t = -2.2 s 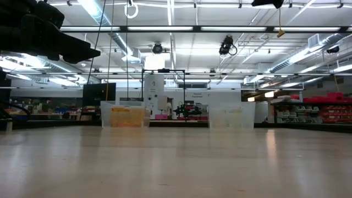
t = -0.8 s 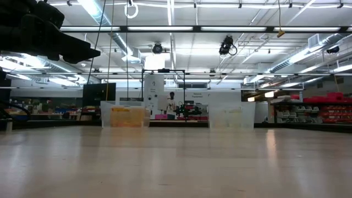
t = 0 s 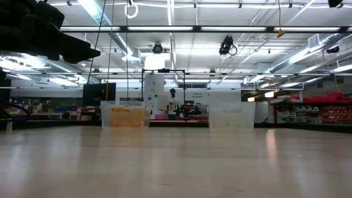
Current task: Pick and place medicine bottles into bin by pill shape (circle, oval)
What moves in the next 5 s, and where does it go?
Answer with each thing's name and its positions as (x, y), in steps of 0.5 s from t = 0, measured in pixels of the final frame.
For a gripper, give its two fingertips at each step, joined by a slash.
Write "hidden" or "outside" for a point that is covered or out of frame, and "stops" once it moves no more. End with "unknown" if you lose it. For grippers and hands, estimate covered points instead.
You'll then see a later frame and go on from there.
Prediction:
robot's right gripper: outside outside/(290, 0) (278, 15)/(274, 22) (271, 32)/(267, 39) (278, 29)/(272, 36) (281, 43)/(274, 49) (288, 41)/(279, 49) (289, 52)/(280, 59) stops

